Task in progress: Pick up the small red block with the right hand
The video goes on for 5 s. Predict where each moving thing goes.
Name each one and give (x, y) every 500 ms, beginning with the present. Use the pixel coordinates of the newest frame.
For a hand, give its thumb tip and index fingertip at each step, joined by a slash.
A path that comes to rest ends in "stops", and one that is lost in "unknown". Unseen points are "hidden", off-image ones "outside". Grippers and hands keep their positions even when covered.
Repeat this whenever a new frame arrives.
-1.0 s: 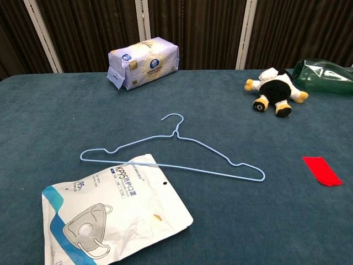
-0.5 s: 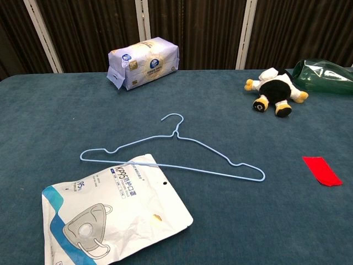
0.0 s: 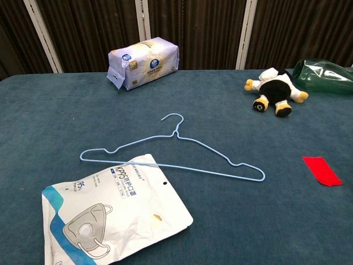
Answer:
small flat red piece: (322, 171) (322, 171) (322, 171) (322, 171) (322, 171) (322, 171) (322, 171) (323, 170) (324, 165) (332, 137) (345, 82)
right robot hand: outside (352, 204)/(352, 180) (350, 193)/(351, 178) (334, 192)/(336, 176) (325, 189)/(327, 174) (324, 186)/(329, 173) (322, 182)/(330, 178) (321, 179)/(327, 174) (327, 167)/(332, 165) (336, 141)/(341, 139) outside

